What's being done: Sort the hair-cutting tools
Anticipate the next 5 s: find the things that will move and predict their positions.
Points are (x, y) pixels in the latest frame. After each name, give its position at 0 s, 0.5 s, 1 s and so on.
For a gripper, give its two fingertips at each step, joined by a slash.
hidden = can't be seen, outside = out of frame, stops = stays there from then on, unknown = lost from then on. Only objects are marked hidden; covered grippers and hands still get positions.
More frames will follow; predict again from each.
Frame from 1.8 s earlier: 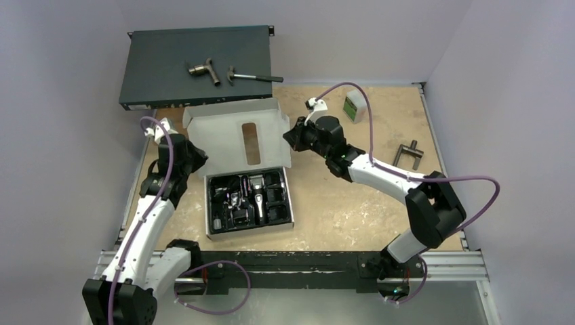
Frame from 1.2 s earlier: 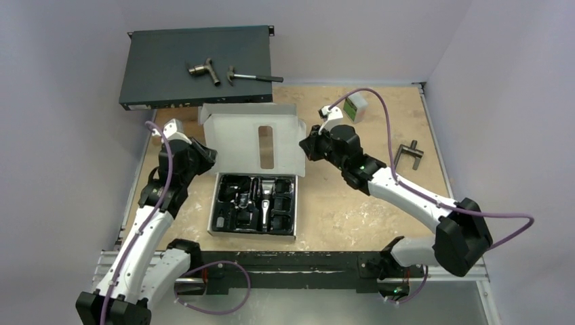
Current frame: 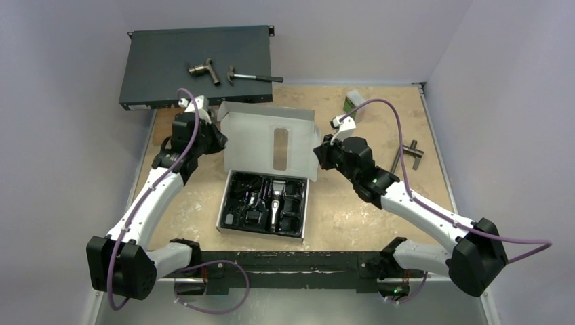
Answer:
white hair clipper kit box: (268, 171) (282, 172) (284, 175) (286, 180) (287, 186) (287, 190) (283, 196) (278, 183) (277, 168) stops
robot's left gripper: (224, 138)/(225, 138) (235, 148)/(236, 148) (235, 155)/(235, 155) (240, 162)/(241, 162) (242, 170)/(243, 170) (245, 176)/(246, 176) (245, 199)/(246, 199) (241, 207)/(242, 207) (213, 196)/(222, 194) (194, 178)/(208, 166) (207, 157)/(217, 145)
robot's right gripper: (316, 148)/(317, 148) (324, 144)/(325, 144) (324, 146)/(325, 146) (328, 154)/(329, 154) (327, 159)/(328, 159) (327, 163)/(328, 164) (322, 173)/(324, 173) (322, 203)/(326, 203) (318, 187)/(337, 188) (332, 130)/(347, 139) (325, 118)/(337, 127)

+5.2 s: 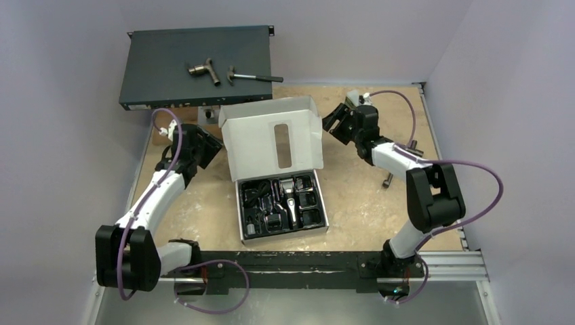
white hair clipper kit box: (277, 168) (274, 171) (276, 183) (279, 198) (280, 207) (282, 210) (283, 215) (285, 213) (283, 194) (285, 183) (285, 184)
robot's left gripper: (213, 154)/(222, 142) (218, 150)/(225, 141) (220, 157)/(228, 149) (223, 170)/(231, 163) (222, 190)/(231, 183) (222, 195)/(231, 187) (238, 216)/(243, 212) (239, 216)/(248, 209) (245, 192)/(252, 185) (242, 184)/(251, 178) (239, 197)/(249, 190)
robot's right gripper: (318, 122)/(330, 131) (306, 130)/(319, 135) (311, 140)/(324, 144) (314, 154)/(327, 158) (313, 168)/(328, 171) (316, 177)/(328, 176) (320, 207)/(329, 207) (318, 216)/(329, 218) (316, 199)/(323, 201) (317, 183)/(327, 186) (320, 188)/(332, 191)

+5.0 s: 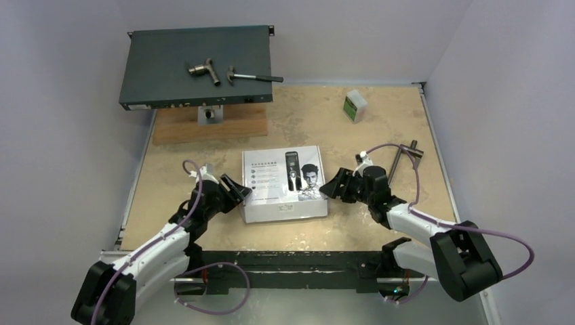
robot's left gripper: (239, 197)/(249, 190) (223, 195)/(231, 187) (229, 197)/(231, 195) (240, 197)/(240, 196) (240, 194)/(240, 194) (242, 196)/(242, 196) (238, 179)/(239, 179) (241, 172)/(241, 172) (242, 178)/(242, 178) (236, 184)/(238, 183) (229, 188)/(237, 183)
robot's right gripper: (320, 188)/(332, 191) (329, 179)/(339, 182) (334, 182)/(336, 182) (323, 189)/(324, 190) (323, 189)/(324, 189) (325, 190)/(326, 190) (328, 179)/(328, 179) (332, 171)/(333, 171) (332, 166)/(333, 167) (333, 176)/(339, 177) (342, 170)/(353, 171)

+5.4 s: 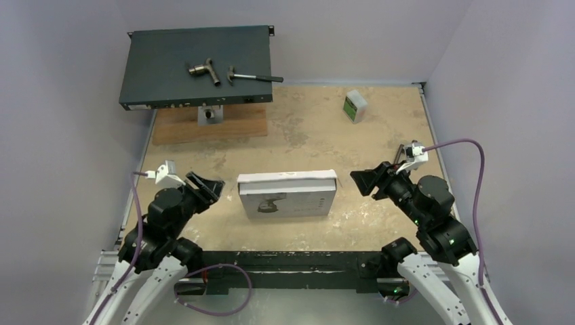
robot's left gripper: (211, 188)/(222, 182) (190, 187)/(206, 178) (194, 186)/(210, 180) (200, 185)/(216, 181) (202, 185)/(219, 182) (218, 181)/(235, 183) (226, 181)/(240, 185) (238, 181)/(239, 182) (236, 181)/(237, 181) stops
robot's right gripper: (351, 171)/(364, 170) (341, 181)/(356, 176) (338, 187)/(354, 180) (335, 182)/(351, 177) (336, 169)/(343, 167) (338, 167)/(340, 166) (337, 167)/(340, 166) (336, 168)/(341, 166) (337, 171)/(341, 170) (340, 173)/(344, 172) (338, 173)/(339, 173)

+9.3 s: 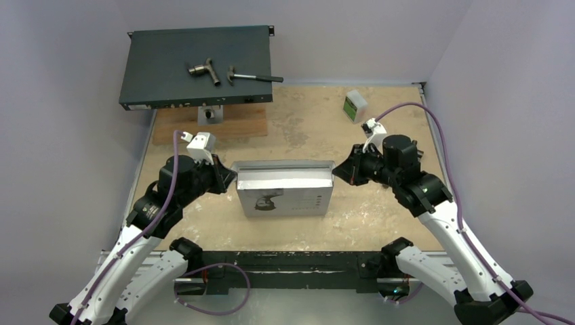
white hair clipper kit box: (284, 188) (284, 189) (285, 189) (285, 189) (286, 189) (286, 192) (287, 193) (287, 193) (288, 210) (290, 227) (291, 244)
robot's left gripper: (234, 172)/(235, 172) (235, 172)/(236, 172) (236, 172)/(237, 172) (235, 172)/(237, 172) (237, 175)/(244, 177) (230, 177)/(241, 180) (212, 166)/(227, 170) (249, 161)/(252, 161) (250, 181)/(253, 181) (243, 173)/(249, 173) (243, 214)/(254, 210)
robot's right gripper: (334, 170)/(335, 170) (334, 173)/(336, 173) (335, 174)/(336, 174) (334, 174)/(336, 174) (334, 175)/(336, 175) (332, 183)/(346, 178) (338, 168)/(349, 163) (322, 170)/(324, 169) (323, 182)/(325, 181) (319, 183)/(328, 180) (320, 211)/(335, 213)

